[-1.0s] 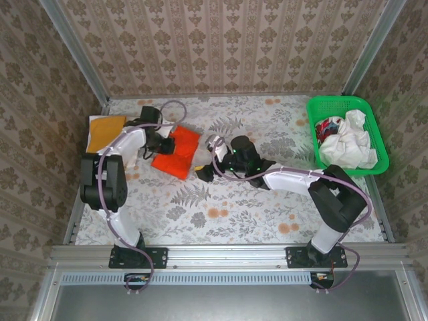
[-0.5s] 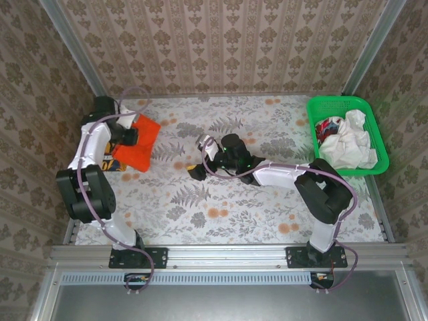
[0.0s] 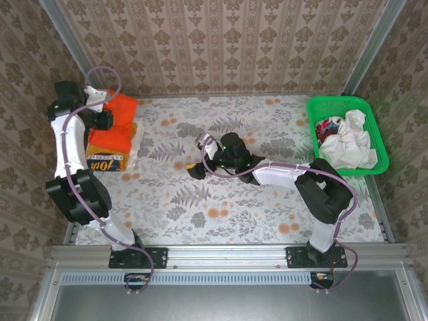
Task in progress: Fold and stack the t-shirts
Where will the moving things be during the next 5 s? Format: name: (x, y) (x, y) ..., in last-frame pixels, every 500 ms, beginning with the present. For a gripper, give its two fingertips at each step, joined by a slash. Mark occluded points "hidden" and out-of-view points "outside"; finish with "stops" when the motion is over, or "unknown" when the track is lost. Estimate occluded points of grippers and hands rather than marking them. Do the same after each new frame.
folded orange t-shirt: (113, 122) (108, 127) (108, 133) stops
robot's left gripper: (111, 119)/(112, 119) (104, 125)/(105, 125) (105, 133)/(106, 132) (92, 136)/(113, 130) (96, 122)/(118, 118) (107, 132)/(126, 127) (115, 127)/(136, 123) (122, 134)/(142, 129) (140, 135)/(162, 135) (135, 161)/(158, 162) (132, 151)/(155, 152)
robot's right gripper: (187, 165)/(198, 146) (187, 165)/(198, 146) (187, 166)/(199, 147) (187, 166)/(199, 147) (187, 166)/(199, 147) (188, 169)/(200, 151) (189, 169)/(201, 151) (192, 168)/(205, 150) (234, 147)/(254, 135) (285, 146)/(309, 144) (290, 142)/(314, 142)

